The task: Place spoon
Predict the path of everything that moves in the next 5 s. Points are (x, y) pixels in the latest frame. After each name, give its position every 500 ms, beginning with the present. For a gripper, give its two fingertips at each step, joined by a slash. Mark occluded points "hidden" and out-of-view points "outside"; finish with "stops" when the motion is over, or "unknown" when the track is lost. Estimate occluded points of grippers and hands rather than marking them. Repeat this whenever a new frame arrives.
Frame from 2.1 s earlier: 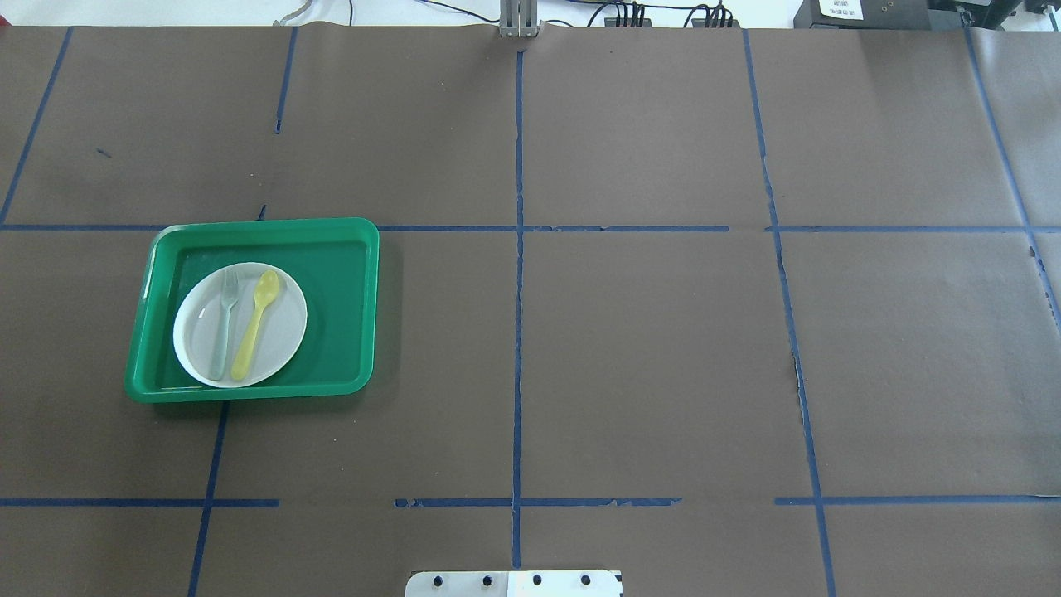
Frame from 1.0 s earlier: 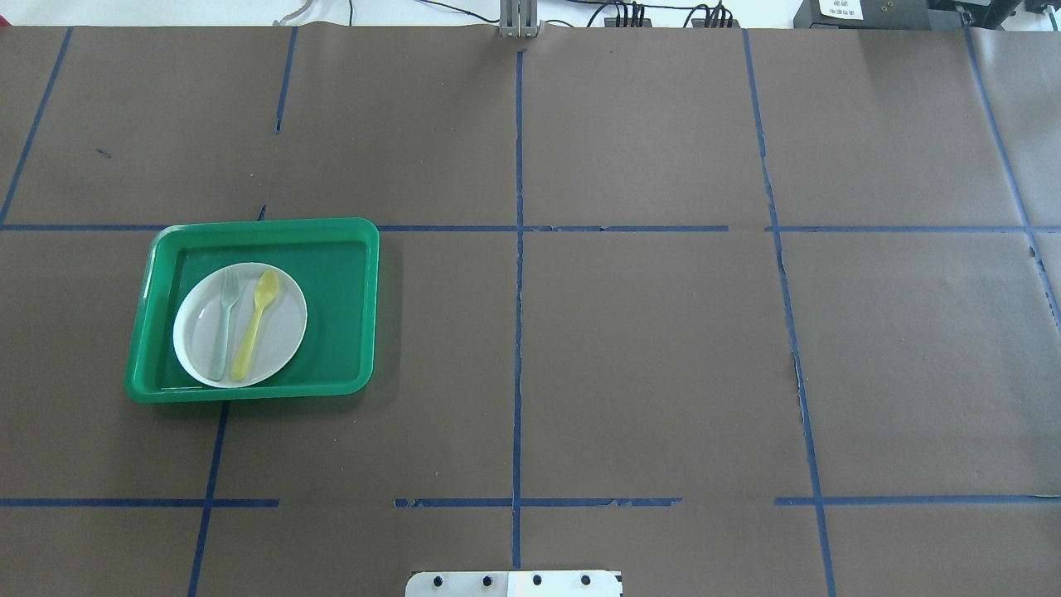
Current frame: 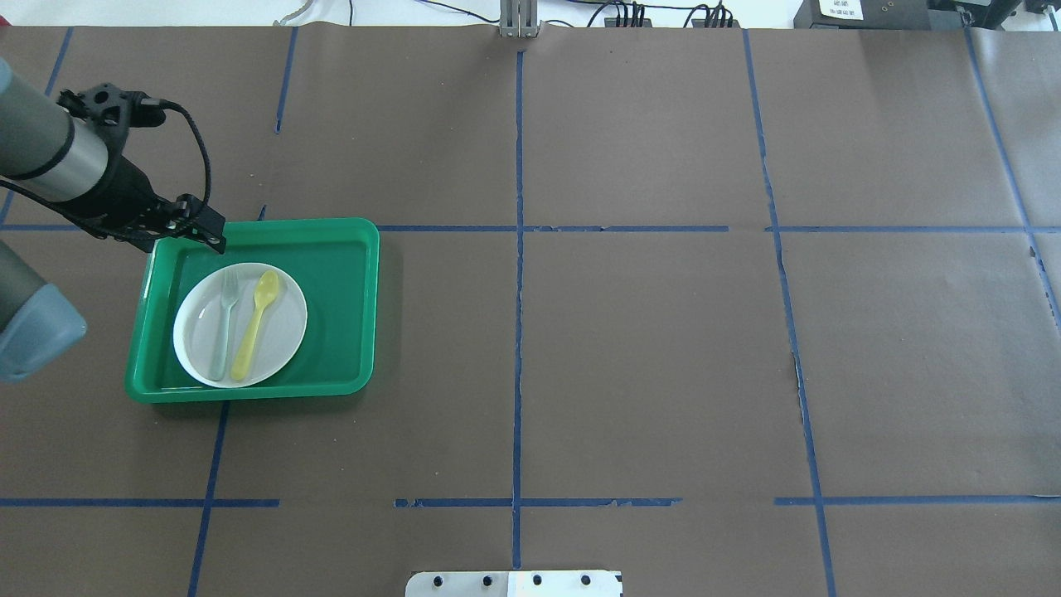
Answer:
yellow plastic spoon: (255, 323) (255, 323) (255, 323) (255, 323) (255, 323) (255, 322) (255, 321) (264, 316) (284, 308) (305, 299) (318, 300)
robot's left gripper: (152, 245)/(218, 248) (201, 276)/(264, 278) (220, 298)/(277, 298) (233, 313)/(275, 314) (238, 319)/(275, 319) (241, 320)/(273, 320) (251, 321)/(262, 321) (239, 317)/(249, 317) (233, 300)/(244, 300) (289, 290)/(300, 290) (319, 295)/(328, 294)

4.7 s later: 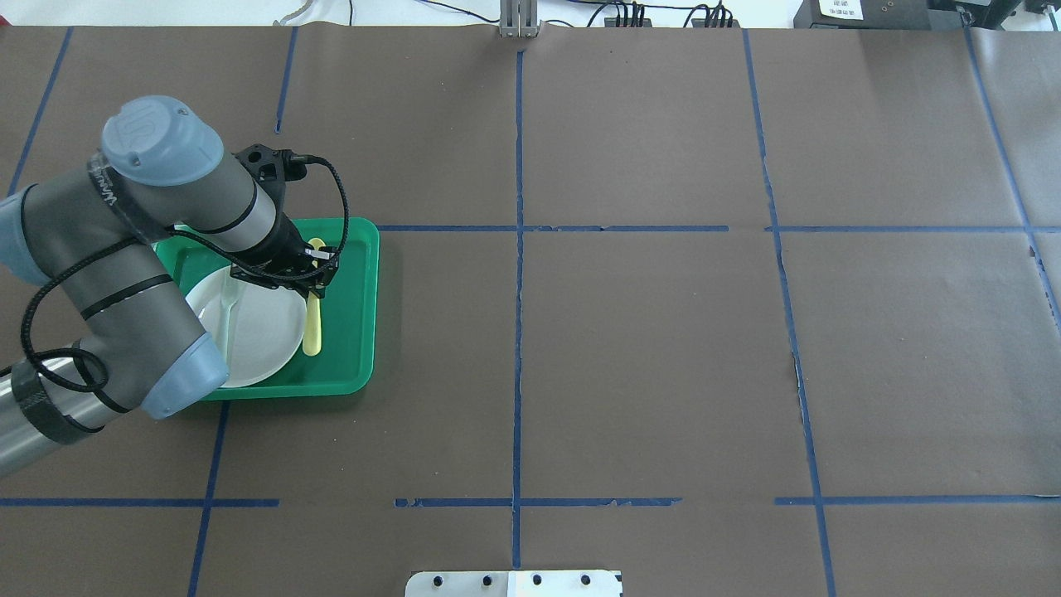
yellow plastic spoon: (313, 295) (322, 304) (331, 313) stops
robot's left gripper: (308, 293)/(318, 292) (322, 301)/(331, 300) (322, 308)/(332, 308) (312, 307)/(347, 305) (269, 251)/(327, 247) (117, 135)/(197, 137) outside/(28, 151) outside outside outside outside

